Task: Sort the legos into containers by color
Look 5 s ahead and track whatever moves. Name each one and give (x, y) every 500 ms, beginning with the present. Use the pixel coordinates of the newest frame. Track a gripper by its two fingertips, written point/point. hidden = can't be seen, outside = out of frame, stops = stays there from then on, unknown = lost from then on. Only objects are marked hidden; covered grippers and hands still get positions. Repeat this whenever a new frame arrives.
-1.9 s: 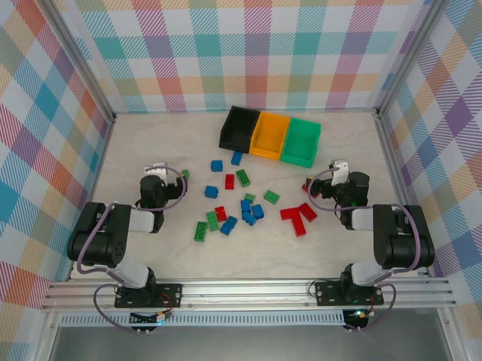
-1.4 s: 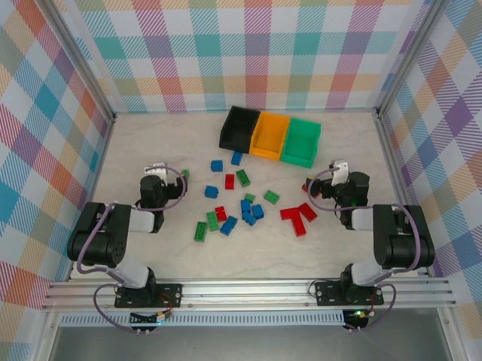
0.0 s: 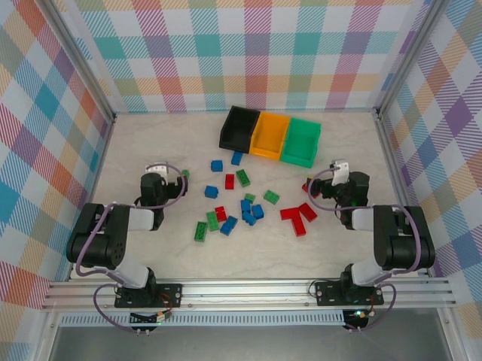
medium green brick: (271, 197) (271, 197) (271, 197) (271, 197) (271, 197) hidden hidden (298, 136) (298, 136) (298, 136) hidden
red brick: (311, 190) hidden hidden hidden (311, 190) (311, 190) (311, 190) (311, 190) (311, 190) (307, 192) (295, 160)
robot's left gripper: (156, 178)/(180, 176) (150, 149)/(176, 144) (159, 168)/(183, 159) (159, 180)/(184, 172) (159, 190)/(183, 182) (160, 191)/(184, 182) (164, 201)/(187, 191) (162, 202)/(186, 193) (159, 204)/(184, 195) stops
robot's right gripper: (310, 177)/(333, 173) (320, 160)/(344, 161) (287, 194)/(307, 197) (265, 198)/(285, 195) (270, 201)/(278, 199) (283, 164)/(290, 164) (286, 148)/(302, 151) (293, 187)/(311, 188) (303, 185)/(321, 186) (305, 188)/(310, 188) (295, 161)/(300, 162)

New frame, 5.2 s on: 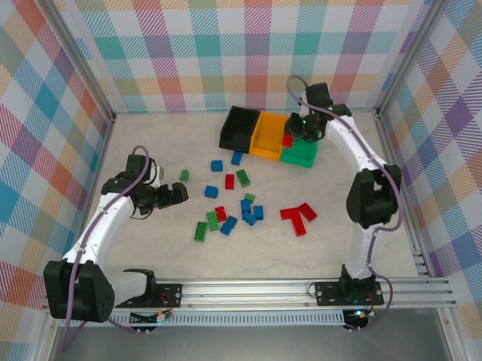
long green brick: (242, 178) (243, 178) (244, 178) (244, 178) hidden hidden (307, 144) (307, 144) hidden hidden hidden
red brick: (288, 138) hidden hidden hidden (273, 142) stops
robot's right gripper: (286, 132)/(291, 133) (263, 132)/(275, 134) (241, 172)/(253, 170) (238, 182)/(249, 179) (252, 174)/(259, 173) (290, 142)/(302, 144) (260, 179)/(272, 178) (244, 198)/(257, 196) (249, 196)/(256, 195) (289, 148)/(297, 149) (284, 169)/(298, 170)

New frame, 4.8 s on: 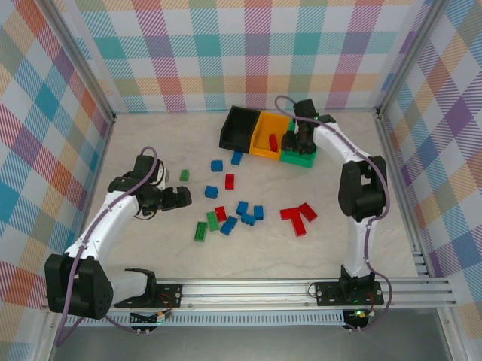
small green brick: (185, 175) (185, 175) (185, 175) (185, 175) hidden hidden (302, 133) hidden hidden (310, 147) (310, 147)
robot's left gripper: (161, 208)/(186, 202) (159, 208)/(185, 202) (174, 187)/(192, 180) (182, 179)/(193, 176) (188, 179)/(195, 177) (241, 148)/(247, 148) (290, 142)/(295, 141) (303, 138)/(310, 135) (300, 139)/(314, 131) (278, 133)/(295, 126) (199, 155)/(218, 145)
robot's right gripper: (286, 148)/(299, 150) (292, 181)/(306, 181) (294, 190)/(308, 190) (292, 197)/(306, 197) (292, 194)/(305, 194) (300, 193)/(314, 194) (307, 196)/(321, 198) (306, 199)/(320, 201) (305, 200)/(319, 202) (297, 192)/(311, 194) (253, 180)/(266, 179)

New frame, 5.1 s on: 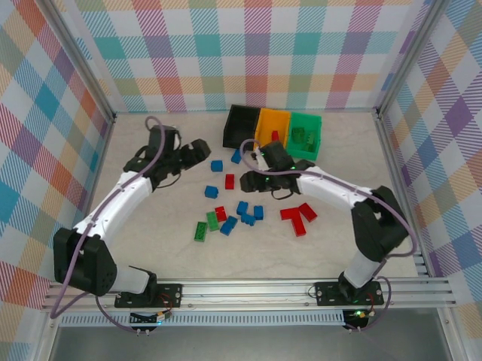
black bin: (241, 127) (241, 127) (241, 127) (241, 127) (239, 131) (233, 147) (231, 158) (230, 165) (230, 165) (231, 164) (235, 161)
yellow bin: (272, 132) (272, 132) (272, 132) (272, 132) (270, 135) (266, 148) (264, 157) (263, 162) (263, 162) (264, 161) (268, 158)
green bin: (304, 136) (304, 136) (304, 136) (304, 136) (303, 139) (299, 149) (297, 155) (296, 158) (296, 158) (298, 157) (302, 156)
medium green brick: (298, 132) (298, 132) (298, 132) hidden hidden hidden hidden hidden hidden (291, 151) (295, 150)
long green brick: (310, 139) (310, 139) (310, 139) hidden hidden hidden hidden hidden (300, 151) (302, 151) (306, 151)
small green brick: (298, 139) (298, 139) (298, 139) hidden hidden hidden hidden hidden hidden (292, 158) (295, 157)
small green brick: (310, 147) (310, 147) (310, 147) hidden hidden hidden hidden hidden hidden (298, 159) (301, 158)
red brick: (276, 138) (276, 138) (276, 138) (276, 138) (276, 139) hidden hidden hidden (267, 162) (268, 161) (272, 159)
red brick: (230, 181) (230, 181) (232, 181) hidden (264, 135) hidden hidden (264, 171) (264, 171) (265, 170) (268, 168)
small blue brick: (217, 165) (217, 165) (217, 165) (217, 165) (217, 167) (215, 172) (210, 177) (208, 180) stops
long blue brick: (238, 156) hidden hidden (238, 156) (238, 159) (237, 176) (237, 189) (236, 197) stops
small blue brick: (212, 192) (212, 192) (212, 192) (212, 192) (212, 192) (211, 193) (210, 198) stops
robot's left gripper: (187, 161)/(206, 150) (163, 175)/(183, 164) (157, 183)/(177, 173) (159, 196)/(179, 186) (158, 197)/(179, 187) (158, 198)/(179, 188) (159, 198)/(179, 188) (161, 197)/(180, 186) (181, 198)/(200, 189) (209, 178)/(221, 173) (221, 167)/(229, 164)
robot's right gripper: (244, 185)/(257, 183) (223, 187)/(236, 185) (226, 181)/(233, 180) (253, 139)/(260, 139) (261, 137)/(268, 138) (259, 164)/(266, 164) (254, 172)/(267, 172) (258, 160)/(274, 160) (281, 195)/(297, 194) (306, 216)/(322, 219) (306, 217)/(322, 219)

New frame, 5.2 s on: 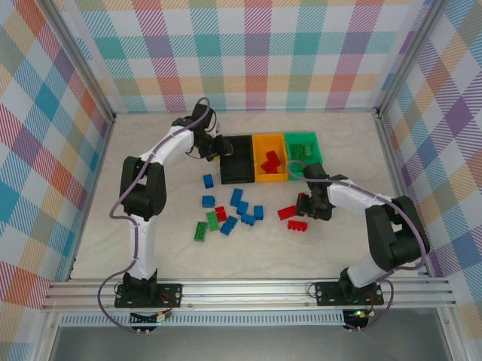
long green brick: (200, 232) (200, 232) (200, 232) (200, 232) (200, 232) (199, 232) (196, 229) (198, 216) (200, 203) (234, 174) hidden
red brick: (302, 202) hidden (293, 171) (283, 162) (276, 154) (276, 154) (276, 154) hidden hidden (276, 154) hidden
red brick: (297, 226) (297, 226) (297, 226) (297, 226) (297, 226) (297, 226) (297, 226) hidden hidden (278, 168) (278, 168)
robot's left gripper: (222, 157)/(230, 154) (211, 155)/(223, 151) (191, 185)/(206, 181) (179, 209)/(196, 204) (185, 226)/(202, 222) (187, 237)/(205, 236) (187, 238)/(200, 238) (194, 229)/(201, 228) (196, 210)/(203, 209) (231, 184)/(238, 183) (274, 161)/(280, 160)
robot's right gripper: (300, 213)/(316, 216) (301, 211)/(309, 212) (292, 184)/(296, 185) (269, 158)/(280, 160) (284, 201)/(299, 202) (290, 227)/(310, 229) (287, 227)/(303, 227) (282, 210)/(297, 211) (265, 156)/(282, 157) (276, 162)/(294, 164) (314, 179)/(332, 186)

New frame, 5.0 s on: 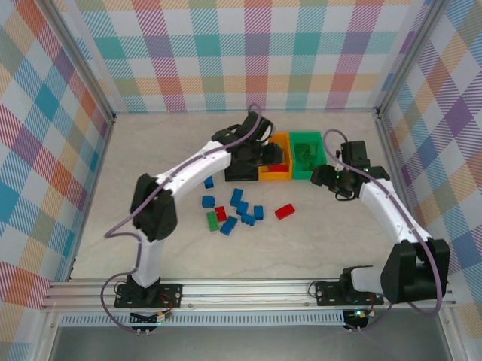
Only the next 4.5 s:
red brick: (285, 211) (285, 211) (285, 211) (285, 211) (282, 210) (277, 187) (270, 153) (265, 153) stops
robot's left gripper: (273, 161)/(280, 160) (303, 150)/(316, 147) (292, 158)/(309, 154) (247, 167)/(266, 165) (218, 186)/(238, 184) (209, 202)/(230, 200) (208, 215)/(230, 214) (211, 213)/(232, 213) (218, 207)/(233, 208) (208, 208)/(224, 209)
robot's right gripper: (314, 179)/(332, 186) (311, 195)/(327, 203) (295, 206)/(312, 213) (277, 213)/(294, 218) (272, 200)/(282, 201) (275, 193)/(281, 193) (265, 142)/(280, 142) (274, 169)/(290, 169) (281, 182)/(297, 182) (283, 185)/(299, 186)

